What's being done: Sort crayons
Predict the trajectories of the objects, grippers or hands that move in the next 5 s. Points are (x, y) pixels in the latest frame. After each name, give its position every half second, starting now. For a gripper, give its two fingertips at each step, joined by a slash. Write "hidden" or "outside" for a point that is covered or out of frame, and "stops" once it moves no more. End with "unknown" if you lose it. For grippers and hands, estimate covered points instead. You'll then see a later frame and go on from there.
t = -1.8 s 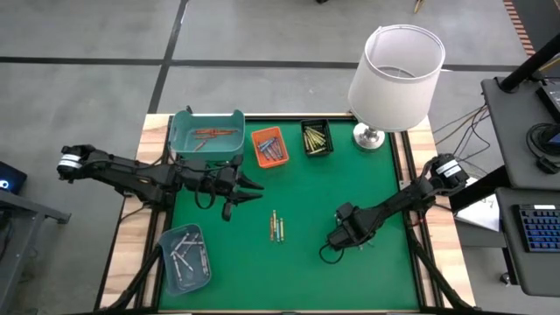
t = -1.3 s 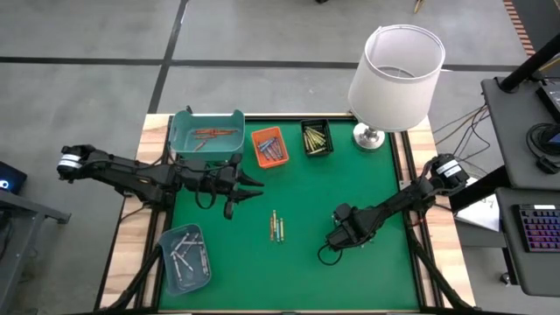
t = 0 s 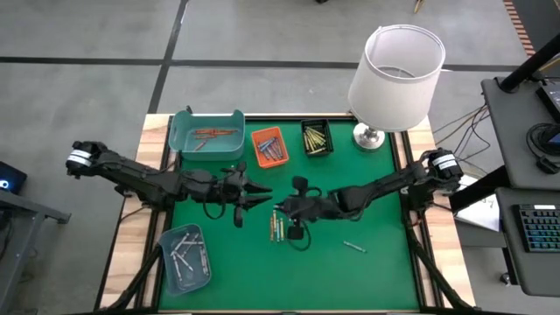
robot's left gripper: (272, 191)/(272, 197) (248, 213)/(248, 219) (226, 217)/(228, 222) (224, 211)/(225, 216) (221, 196)/(223, 202) (219, 193)/(221, 200) (220, 194)/(221, 200) (220, 194)/(222, 200) (221, 195)/(223, 202) (224, 199)/(226, 205) (221, 192)/(223, 199)
robot's right gripper: (276, 206)/(276, 205) (255, 215)/(255, 215) (239, 223)/(239, 222) (217, 234)/(217, 233) (207, 236)/(207, 235) (196, 241)/(195, 240) (195, 244)/(195, 243) (195, 245)/(195, 243) (195, 246)/(194, 241) (196, 233)/(195, 225) (258, 217)/(257, 212)

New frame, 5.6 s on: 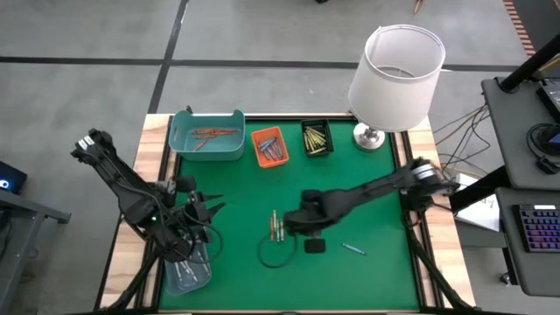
robot's left gripper: (224, 196)/(226, 202) (236, 191)/(237, 196) (250, 164)/(252, 170) (249, 146)/(252, 151) (251, 145)/(253, 150) (247, 146)/(249, 151) (242, 156)/(244, 161) (241, 153)/(244, 159) (242, 150)/(244, 155) stops
robot's right gripper: (306, 226)/(305, 222) (346, 219)/(346, 216) (356, 233)/(358, 224) (348, 252)/(350, 244) (348, 251)/(350, 247) (335, 237)/(335, 237) (309, 182)/(309, 182) (311, 139)/(311, 139) (311, 130)/(311, 130) (274, 135)/(274, 134) (263, 136)/(266, 133)

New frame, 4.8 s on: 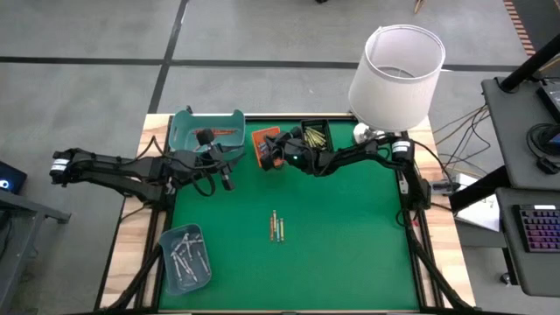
robot's left gripper: (243, 146)/(246, 152) (247, 148)/(249, 153) (263, 179)/(264, 184) (270, 211)/(272, 214) (267, 228)/(270, 232) (265, 229)/(269, 232) (269, 224)/(273, 228) (270, 223)/(277, 229) (266, 225)/(273, 230) stops
robot's right gripper: (265, 137)/(266, 136) (264, 136)/(268, 132) (283, 155)/(284, 151) (290, 178)/(291, 174) (307, 199)/(307, 195) (316, 203)/(316, 200) (309, 208)/(309, 205) (313, 216)/(312, 213) stops

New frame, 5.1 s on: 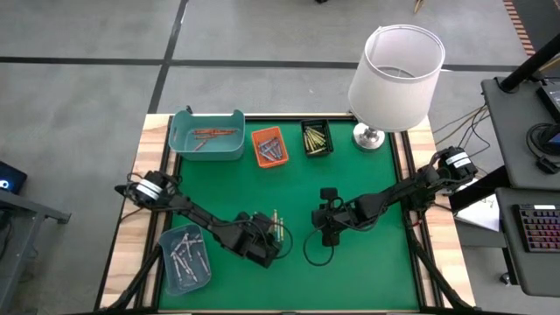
orange crayon: (271, 229) (267, 227) (263, 225) (257, 216) (257, 201) hidden hidden hidden (198, 145) stops
robot's left gripper: (266, 228)/(272, 234) (257, 229)/(261, 233) (256, 231)/(256, 231) (253, 225)/(253, 225) (248, 199)/(248, 199) (207, 144)/(207, 144) (194, 131)/(195, 132) (196, 129)/(200, 132) (229, 138)/(232, 141) (248, 167)/(250, 172) (240, 172)/(243, 177)
robot's right gripper: (313, 218)/(313, 215) (311, 219)/(311, 216) (309, 219)/(309, 216) (309, 219)/(309, 216) (307, 219)/(307, 216) (291, 201)/(291, 197) (288, 185)/(289, 182) (288, 185)/(289, 182) (288, 185)/(289, 182) (291, 190)/(292, 187) (281, 200)/(280, 198)

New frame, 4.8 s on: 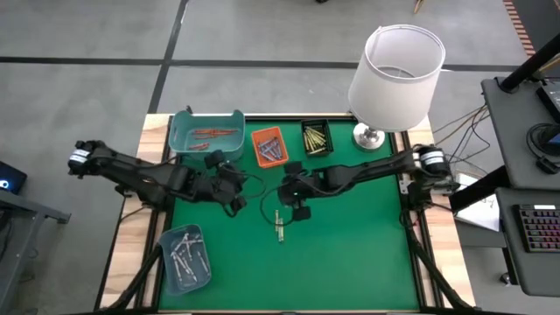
yellow crayon: (282, 229) (282, 229) (282, 229) (282, 229) (282, 229) (295, 229) (317, 229) (333, 229) (343, 230) (350, 231) (352, 233)
robot's left gripper: (246, 171)/(249, 176) (231, 166)/(234, 170) (233, 164)/(236, 169) (239, 168)/(242, 172) (240, 165)/(243, 169) (240, 165)/(243, 169) (240, 165)/(243, 169) (249, 182)/(251, 186) (253, 183)/(255, 188) (257, 178)/(259, 183) (258, 171)/(260, 176)
robot's right gripper: (283, 194)/(283, 191) (274, 201)/(272, 199) (284, 203)/(278, 198) (287, 205)/(280, 202) (280, 217)/(273, 214) (278, 213)/(271, 210) (275, 216)/(272, 214) (274, 204)/(273, 203) (322, 210)/(323, 209) (352, 225)/(355, 222) (345, 228)/(352, 224)

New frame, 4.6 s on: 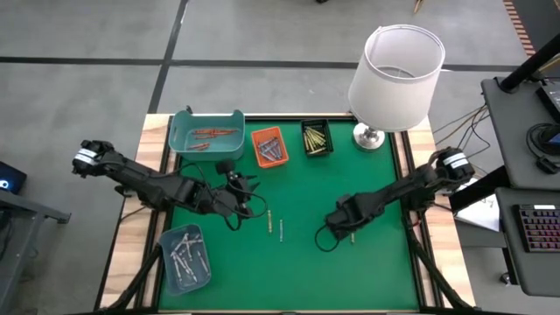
yellow crayon: (352, 231) (352, 233) (353, 235) (353, 237) hidden hidden hidden hidden (314, 139) stops
robot's left gripper: (257, 176)/(259, 181) (258, 170)/(260, 175) (258, 170)/(260, 175) (258, 170)/(260, 175) (259, 170)/(261, 175) (259, 172)/(261, 177) (262, 185)/(263, 190) (267, 213)/(266, 218) (274, 214)/(269, 221) (274, 216)/(269, 222) (271, 218)/(268, 221)
robot's right gripper: (351, 226)/(356, 223) (345, 228)/(352, 224) (345, 226)/(349, 224) (344, 225)/(344, 225) (308, 191)/(308, 191) (306, 134)/(306, 134) (305, 133)/(308, 131) (301, 143)/(305, 138) (304, 171)/(307, 166) (310, 179)/(313, 173) (310, 180)/(312, 175)

